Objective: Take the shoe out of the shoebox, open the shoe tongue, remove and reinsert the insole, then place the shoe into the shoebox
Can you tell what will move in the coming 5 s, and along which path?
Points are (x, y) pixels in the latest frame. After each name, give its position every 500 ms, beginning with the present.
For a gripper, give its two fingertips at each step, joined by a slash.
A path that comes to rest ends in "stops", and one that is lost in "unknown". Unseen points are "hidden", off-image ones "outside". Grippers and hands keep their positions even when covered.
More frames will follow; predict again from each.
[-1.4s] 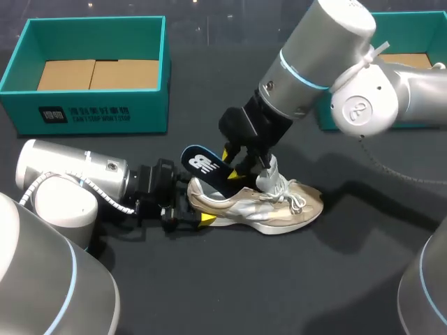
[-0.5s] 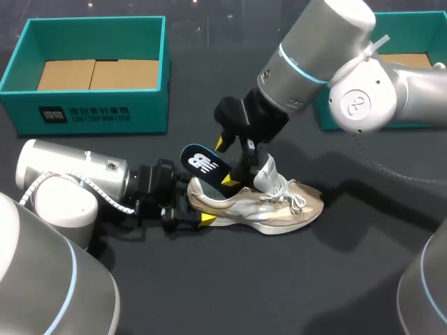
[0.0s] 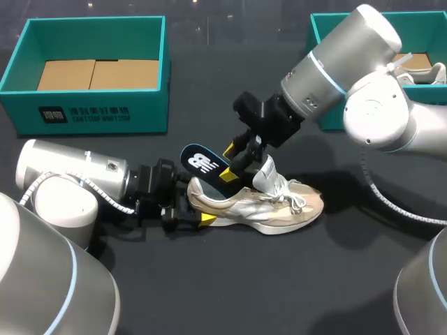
black and blue insole: (237, 184) (232, 181) (227, 177) (221, 170) (211, 149) (216, 134) (230, 124) (248, 124) (267, 131) (302, 163) (313, 173)
robot's right gripper: (222, 180)/(225, 160) (218, 180)/(220, 171) (215, 180)/(215, 179) (204, 167)/(204, 166) (190, 152)/(190, 151) (193, 128)/(194, 126) (214, 121)/(214, 120) (241, 126)/(241, 125) (265, 140)/(265, 140) (291, 149)/(291, 148) (306, 156)/(306, 155)

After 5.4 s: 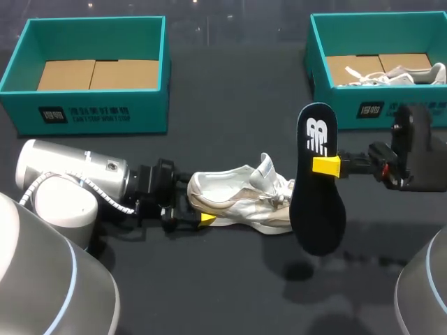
black and blue insole: (318, 184) (323, 195) (324, 212) (319, 219) (316, 211) stops
robot's left gripper: (213, 190)/(214, 219) (213, 190)/(214, 219) (213, 190)/(214, 219) (213, 190)/(214, 219) (213, 190)/(214, 219) (213, 190)/(213, 219) (201, 189)/(201, 219) (186, 181)/(183, 212) (187, 173)/(185, 204) (191, 164)/(189, 196) (206, 157)/(204, 189)
robot's right gripper: (312, 165)/(311, 164) (320, 176)/(319, 175) (322, 194)/(321, 193) (318, 203)/(317, 201) (309, 187)/(309, 186) stops

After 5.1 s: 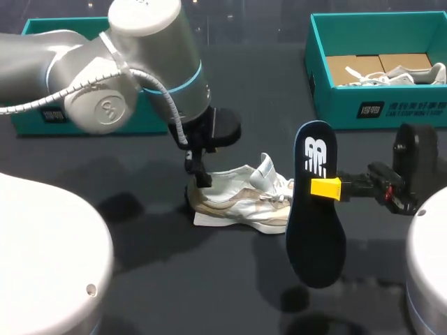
beige and white sneaker: (254, 200) (254, 200) (253, 200) (251, 198) (244, 194) (230, 195) (217, 208) (213, 219) (226, 216) (236, 213) (239, 215)
robot's left gripper: (211, 155)/(209, 188) (232, 155)/(232, 186) (239, 168)/(241, 188) (240, 182)/(240, 183) (234, 176)/(233, 177) (225, 170)/(224, 171) (220, 184)/(219, 185) (227, 199)/(226, 199) (242, 194)/(241, 194) (243, 191)/(242, 191) (249, 199)/(248, 199)

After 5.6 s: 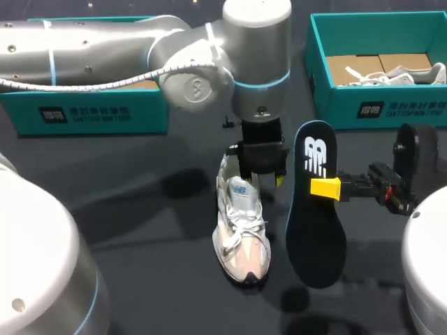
black and blue insole: (316, 209) (316, 209) (316, 209) (318, 203) (328, 173) (332, 147) (323, 129) (309, 115) (294, 104) (277, 98) (270, 99)
robot's left gripper: (274, 183)/(252, 185) (284, 126)/(244, 143) (270, 113)/(237, 139) (270, 76)/(249, 113) (253, 68)/(244, 107) (243, 69)/(241, 107) (242, 75)/(240, 108) (245, 83)/(241, 116) (249, 80)/(244, 113) (263, 85)/(259, 107) (263, 91)/(261, 101)
robot's right gripper: (310, 187)/(309, 186) (309, 187)/(309, 186) (309, 187)/(309, 186) (311, 185)/(311, 184) (328, 135)/(328, 135) (321, 124)/(322, 124) (311, 96)/(311, 97) (296, 80)/(296, 81) (282, 75)/(282, 77) (266, 70)/(266, 72) (258, 70)/(258, 72)

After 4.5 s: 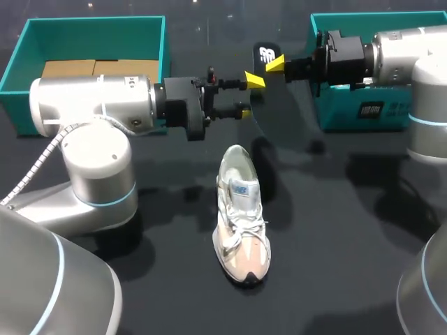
black and blue insole: (277, 98) (270, 99) (267, 98) (261, 94) (237, 94) (224, 90) (228, 68) (230, 61) (232, 55) (233, 73) (239, 89)
robot's left gripper: (263, 85)/(259, 107) (263, 91)/(261, 101) (263, 92)/(261, 99) (261, 93)/(261, 95) (235, 93)/(235, 96) (219, 94)/(219, 97) (222, 74)/(222, 76) (222, 69)/(222, 71) (230, 62)/(230, 62) (232, 67)/(232, 67) (239, 79)/(240, 78)
robot's right gripper: (266, 70)/(266, 72) (258, 70)/(258, 72) (254, 71)/(254, 73) (253, 70)/(254, 78) (273, 67)/(274, 100) (278, 69)/(279, 103) stops

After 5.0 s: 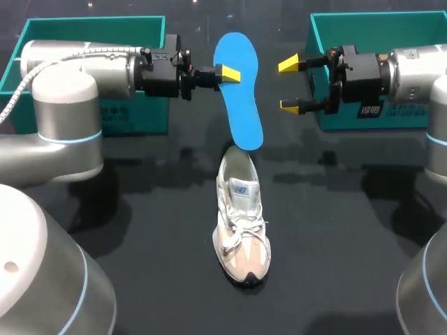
black and blue insole: (239, 89) (237, 100) stops
robot's left gripper: (239, 79)/(240, 78) (234, 89)/(235, 87) (236, 91)/(236, 89) (236, 90)/(236, 88) (236, 90)/(236, 88) (236, 90)/(236, 88) (236, 90)/(236, 88) (236, 90)/(236, 88) (236, 90)/(236, 88) (236, 90)/(236, 88) (234, 86)/(235, 84)
robot's right gripper: (278, 71)/(280, 103) (278, 65)/(288, 96) (260, 48)/(285, 75) (229, 39)/(267, 63) (208, 45)/(254, 58) (198, 47)/(246, 50) (218, 31)/(264, 38) (239, 61)/(283, 77) (250, 64)/(286, 89) (257, 69)/(281, 100) (265, 68)/(274, 102)

